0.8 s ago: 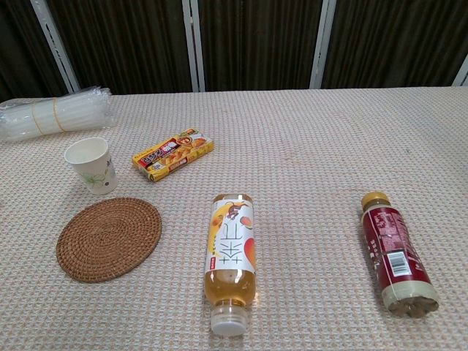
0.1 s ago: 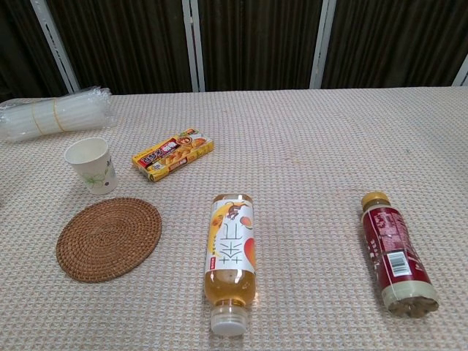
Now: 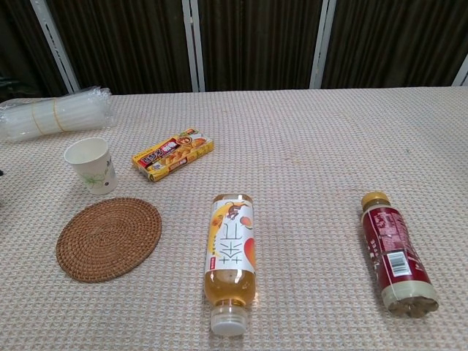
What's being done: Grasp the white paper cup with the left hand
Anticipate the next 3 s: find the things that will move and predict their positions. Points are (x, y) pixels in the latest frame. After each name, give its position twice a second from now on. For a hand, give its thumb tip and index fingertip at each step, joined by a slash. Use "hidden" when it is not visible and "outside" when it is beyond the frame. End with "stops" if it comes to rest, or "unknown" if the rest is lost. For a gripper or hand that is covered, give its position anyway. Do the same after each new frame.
white paper cup: (92, 166) (92, 166) (100, 160) (109, 190) (106, 206) stops
left robot hand: (3, 173)/(15, 83) (74, 184)/(106, 126) (93, 174)/(110, 129) (100, 206)/(125, 158) (93, 225)/(126, 175) outside outside

